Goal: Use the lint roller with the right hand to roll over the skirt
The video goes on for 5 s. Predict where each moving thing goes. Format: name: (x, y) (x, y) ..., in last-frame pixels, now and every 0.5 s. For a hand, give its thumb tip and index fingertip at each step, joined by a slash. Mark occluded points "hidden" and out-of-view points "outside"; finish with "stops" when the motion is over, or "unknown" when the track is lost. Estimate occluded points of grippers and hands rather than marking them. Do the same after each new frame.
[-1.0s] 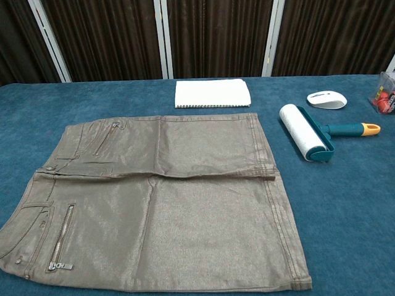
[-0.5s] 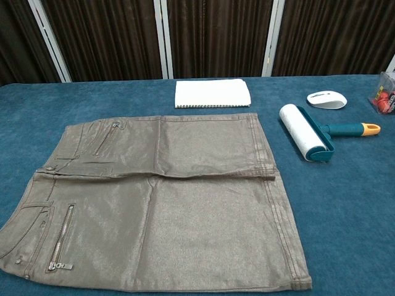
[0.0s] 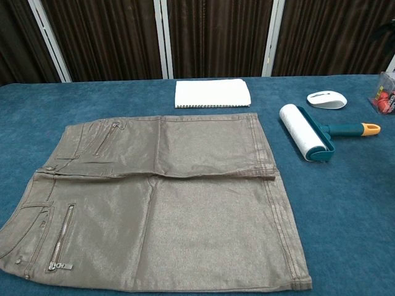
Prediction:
teal lint roller with white roll: (318, 132) (318, 132) (318, 132) (318, 132) (316, 129) (308, 113) (260, 125) (196, 182) (206, 179) (249, 141) (241, 155)
silver five-fingered robot hand: (394, 77)/(385, 52) (352, 110)/(342, 92) (343, 131)/(332, 115) (345, 138)/(336, 123) (341, 133)/(337, 122) (334, 115)/(331, 104) (289, 115)/(282, 103) (226, 154)/(211, 144) (231, 149)/(217, 142) (268, 117)/(257, 113) (259, 127)/(247, 124)

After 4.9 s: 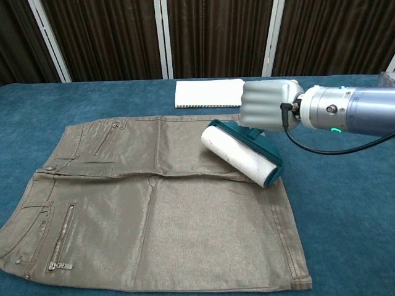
teal lint roller with white roll: (246, 147) (218, 187) (214, 204) (256, 156) (240, 179) (225, 206) (235, 200) (279, 155) (310, 139) (323, 138) (323, 141)
silver five-fingered robot hand: (265, 123)/(252, 118) (233, 141)/(223, 151) (213, 136)/(218, 166) (256, 99)/(262, 128) (238, 118)/(247, 148) (221, 139)/(233, 172) (230, 135)/(243, 167) (286, 106)/(288, 130) (331, 123)/(320, 123) (360, 135)/(327, 110) (384, 109)/(349, 74)

